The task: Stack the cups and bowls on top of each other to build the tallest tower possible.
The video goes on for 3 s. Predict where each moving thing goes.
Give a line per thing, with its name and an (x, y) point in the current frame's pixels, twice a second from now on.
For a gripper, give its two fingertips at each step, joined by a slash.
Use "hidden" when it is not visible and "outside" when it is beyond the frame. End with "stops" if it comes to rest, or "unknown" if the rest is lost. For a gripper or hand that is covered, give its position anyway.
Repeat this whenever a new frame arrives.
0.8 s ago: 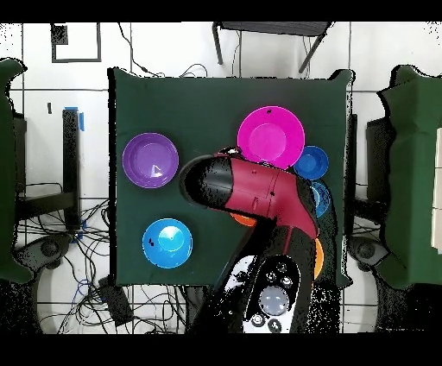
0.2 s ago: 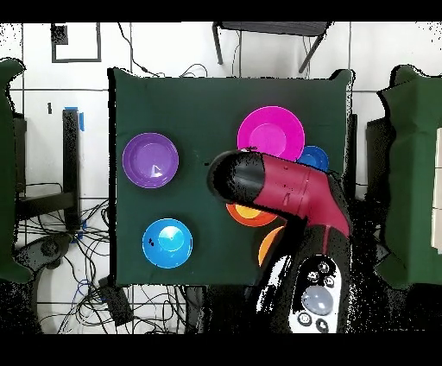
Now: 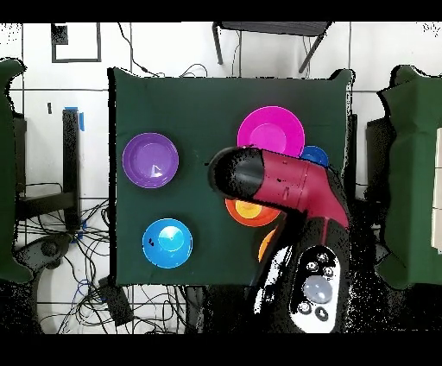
green cup: hidden (263, 177) (256, 172) hidden hidden (245, 180) (242, 191)
gripper: (264, 165)/(264, 165) (256, 160)/(256, 160) (246, 158)/(246, 158) (240, 158)/(240, 158) (240, 164)/(240, 164) (234, 169)/(234, 169) (232, 180)/(232, 180)

